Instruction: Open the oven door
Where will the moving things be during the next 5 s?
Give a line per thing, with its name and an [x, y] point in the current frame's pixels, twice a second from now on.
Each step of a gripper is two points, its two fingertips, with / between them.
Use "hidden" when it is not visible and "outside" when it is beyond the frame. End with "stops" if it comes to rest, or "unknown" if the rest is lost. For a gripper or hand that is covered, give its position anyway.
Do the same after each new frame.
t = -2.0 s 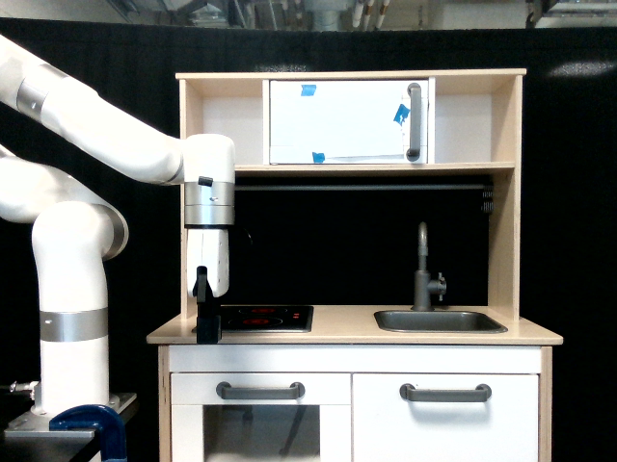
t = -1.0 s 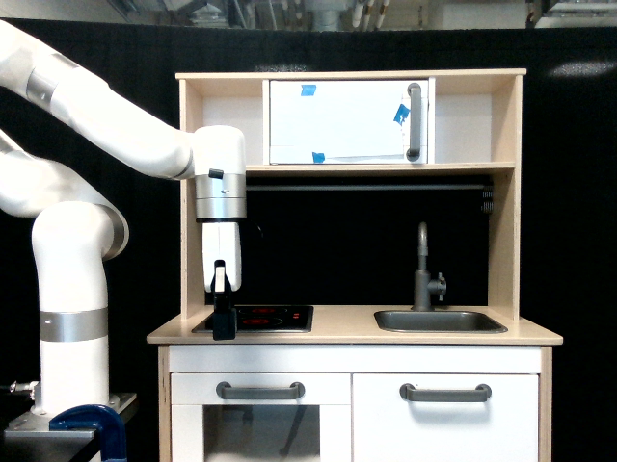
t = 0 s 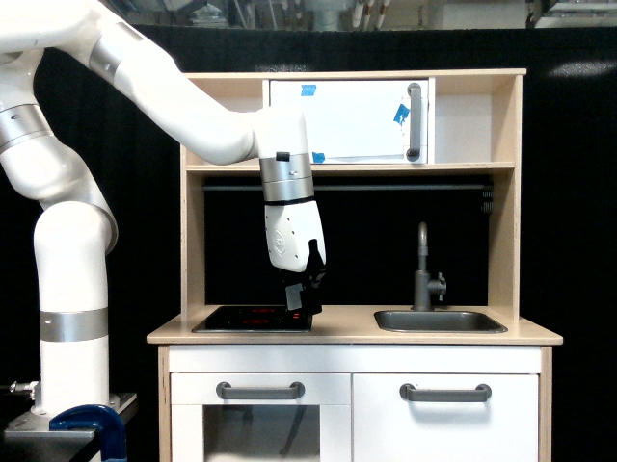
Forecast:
gripper: [282, 302]/[308, 312] [315, 286]/[350, 295] [347, 272]/[393, 279] [365, 255]/[418, 261] [366, 231]/[419, 236] [367, 212]/[420, 215] [370, 206]/[423, 209] [372, 205]/[425, 208] [375, 196]/[428, 199] [381, 179]/[432, 182] [384, 156]/[433, 158]

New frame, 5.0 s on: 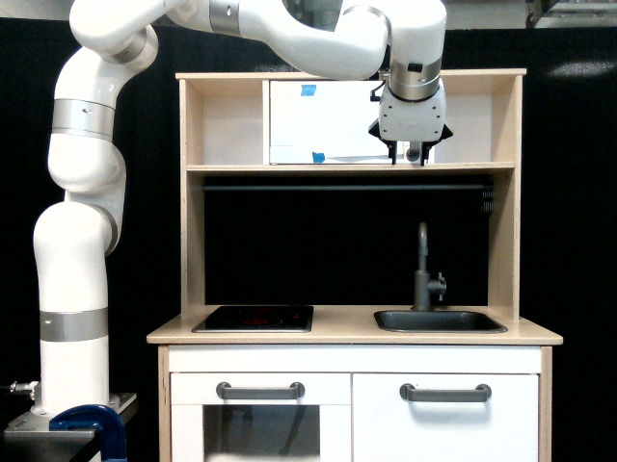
gripper: [384, 156]/[433, 158] [386, 140]/[433, 141] [388, 131]/[434, 132] [390, 127]/[435, 128] [392, 124]/[437, 126] [393, 123]/[437, 124] [392, 123]/[436, 124] [407, 126]/[422, 126] [414, 128]/[414, 128] stops

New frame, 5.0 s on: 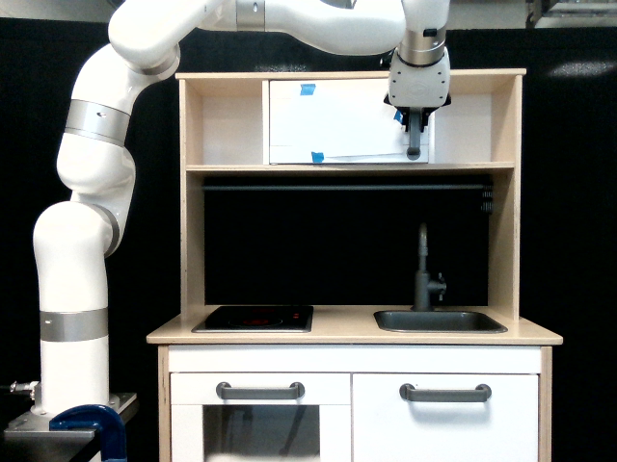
white toy oven door with gray handle and blue tape: [349, 120] [349, 118] [348, 116] [347, 115] [345, 114] stops
gripper: [414, 124]/[414, 124] [412, 120]/[412, 120] [407, 115]/[407, 115] [402, 112]/[402, 112] [395, 109]/[395, 109] [387, 107]/[387, 107] [379, 103]/[379, 103] [360, 97]/[394, 98] [353, 94]/[404, 95] [353, 92]/[404, 94] [342, 92]/[395, 93]

